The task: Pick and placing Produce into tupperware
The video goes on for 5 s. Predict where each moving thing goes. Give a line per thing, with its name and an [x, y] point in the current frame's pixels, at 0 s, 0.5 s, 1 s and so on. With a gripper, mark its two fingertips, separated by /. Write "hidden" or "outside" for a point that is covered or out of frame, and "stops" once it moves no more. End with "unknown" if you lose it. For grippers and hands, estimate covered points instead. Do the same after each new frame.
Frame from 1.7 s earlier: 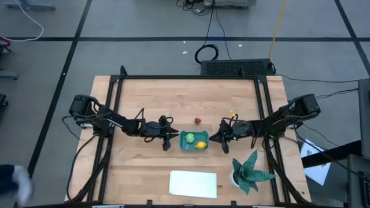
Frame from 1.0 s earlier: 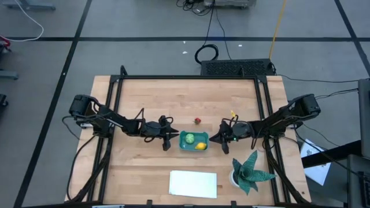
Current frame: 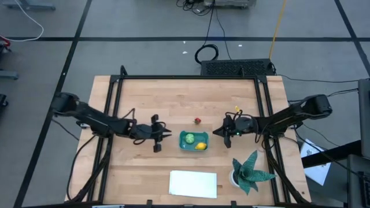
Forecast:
robot's left gripper: [172, 132]/[172, 135] [155, 124]/[155, 128] [144, 119]/[145, 122] stops
robot's right gripper: [212, 132]/[212, 132] [212, 132]/[212, 132] [212, 132]/[212, 132] [212, 132]/[212, 132] [212, 132]/[212, 132] [211, 126]/[211, 126] [208, 119]/[209, 116] [207, 119]/[207, 109] [202, 118]/[201, 108] [200, 121]/[198, 111] [199, 123]/[197, 114]

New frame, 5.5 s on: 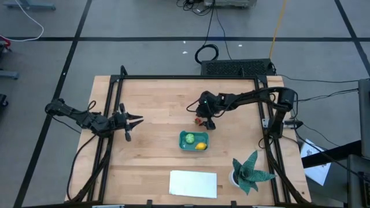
red strawberry: [197, 121] [197, 121] [197, 121] [198, 121] [197, 120] [196, 116] [202, 112] [211, 112] [219, 113] [226, 117] [227, 117]
robot's right gripper: [198, 125]/[196, 116] [197, 126]/[195, 117] [197, 124]/[195, 118] [196, 124]/[195, 119] [196, 122]/[196, 118] [195, 121]/[194, 116] [200, 113]/[200, 108] [210, 112]/[210, 107] [221, 115]/[220, 110] [227, 119]/[226, 114] [228, 119]/[226, 114]

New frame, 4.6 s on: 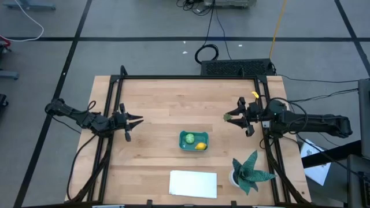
red strawberry: [227, 117] [227, 117] [225, 116] [218, 116] [207, 117] [197, 121] [196, 131] [198, 134] [198, 136] stops
robot's right gripper: [228, 119]/[227, 114] [228, 119]/[226, 114] [228, 118]/[226, 113] [216, 115]/[214, 110] [203, 113]/[202, 109] [197, 122]/[197, 119] [195, 134]/[195, 130] [197, 139]/[197, 135] [198, 140]/[196, 136] stops

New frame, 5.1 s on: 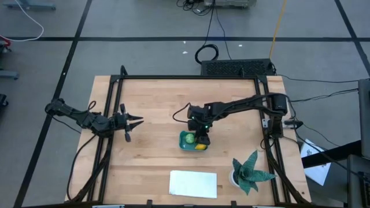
yellow lemon: [201, 146] [201, 146] [203, 147] [206, 146] [208, 143] stops
robot's right gripper: [196, 142]/[195, 138] [197, 143]/[196, 139] [198, 144]/[197, 141] [200, 145]/[199, 141] [200, 145]/[198, 140] [200, 145]/[198, 139] [197, 137]/[196, 130] [197, 127]/[197, 126] [201, 126]/[201, 126] [204, 127]/[204, 127] [205, 130]/[205, 130]

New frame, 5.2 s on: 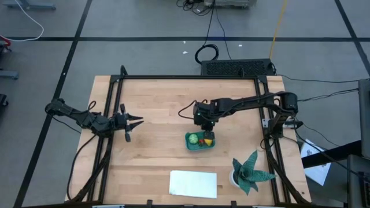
robot's left gripper: [143, 118]/[144, 121] [143, 118]/[144, 121] [143, 118]/[144, 121] [143, 118]/[144, 121] [143, 118]/[144, 121] [143, 118]/[144, 121] [141, 113]/[142, 116] [136, 110]/[136, 110] [132, 109]/[132, 109] [130, 106]/[130, 106] [124, 99]/[124, 99]
robot's right gripper: [202, 129]/[202, 129] [205, 127]/[205, 127] [207, 131]/[207, 131] [206, 132]/[206, 132] [206, 133]/[206, 133] [205, 131]/[205, 131] [203, 123]/[203, 123] [222, 112]/[222, 112] [238, 114]/[238, 114] [248, 107]/[248, 107] [249, 108]/[249, 108]

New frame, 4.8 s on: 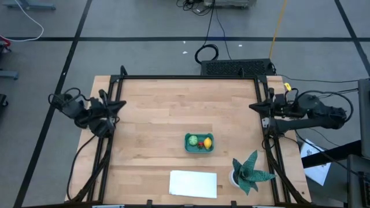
robot's left gripper: [126, 102]/[126, 102] [126, 105]/[126, 105] [130, 108]/[130, 108] [140, 111]/[140, 111] [141, 111]/[141, 111] [142, 117]/[142, 117] [143, 120]/[143, 120] [145, 125]/[145, 125] [145, 122]/[145, 122] stops
robot's right gripper: [249, 106]/[249, 106] [246, 112]/[246, 112] [242, 115]/[242, 115] [240, 116]/[240, 116] [235, 120]/[235, 120] [233, 121]/[233, 121] stops

